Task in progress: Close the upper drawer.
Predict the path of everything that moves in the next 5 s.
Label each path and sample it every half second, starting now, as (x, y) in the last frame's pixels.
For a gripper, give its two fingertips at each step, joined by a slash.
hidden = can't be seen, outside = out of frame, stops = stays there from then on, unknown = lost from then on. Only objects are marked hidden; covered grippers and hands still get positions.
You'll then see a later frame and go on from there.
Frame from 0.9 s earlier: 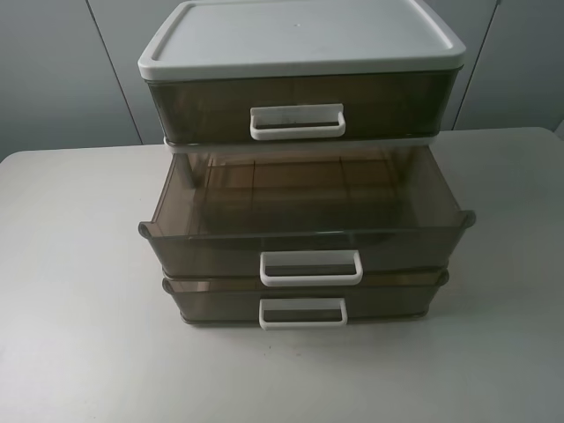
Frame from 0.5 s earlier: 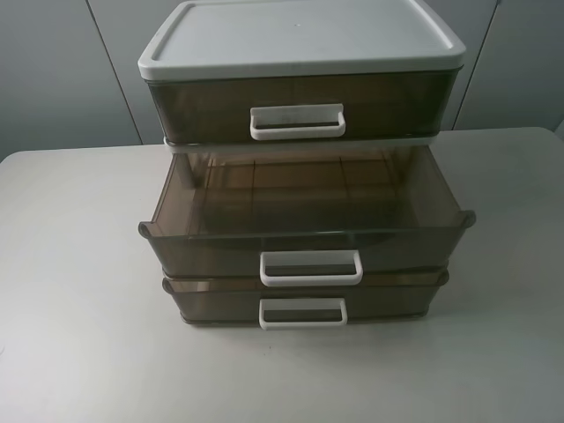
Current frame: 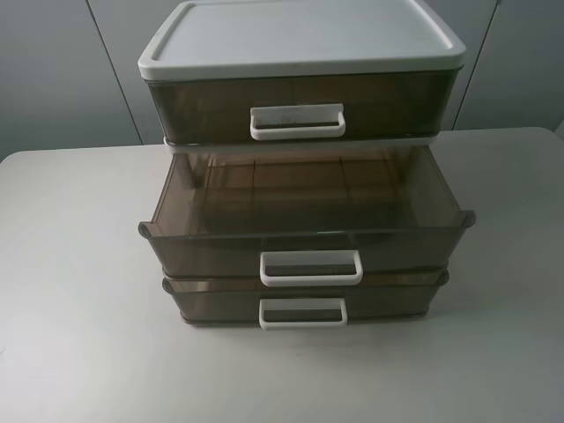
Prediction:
translucent brown drawer with white handle: (307, 210) (307, 210) (307, 210) (307, 210) (307, 209) (307, 209) (306, 205) (305, 194) (303, 183) (302, 174) (301, 171)
black robot gripper: outside outside outside (471, 244)/(519, 168) (407, 305)/(451, 227) (342, 368)/(379, 288) (299, 392)/(333, 313) (292, 358)/(325, 285) (286, 322)/(319, 255) (284, 291)/(315, 229) (280, 278)/(312, 218)

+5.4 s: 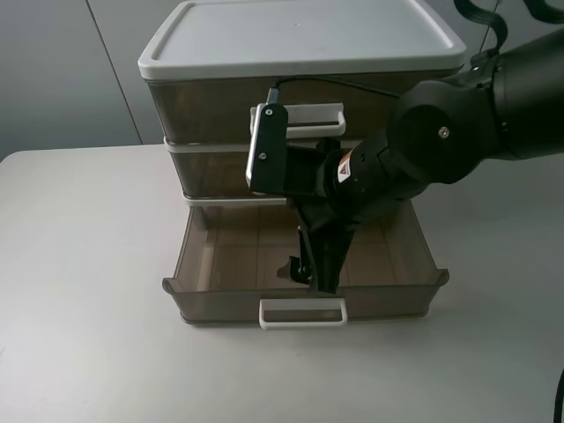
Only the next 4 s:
black robot gripper: (277, 273)/(309, 213) (297, 278)/(335, 207) (364, 243)/(407, 151) (508, 324)/(550, 211) outside outside outside outside outside

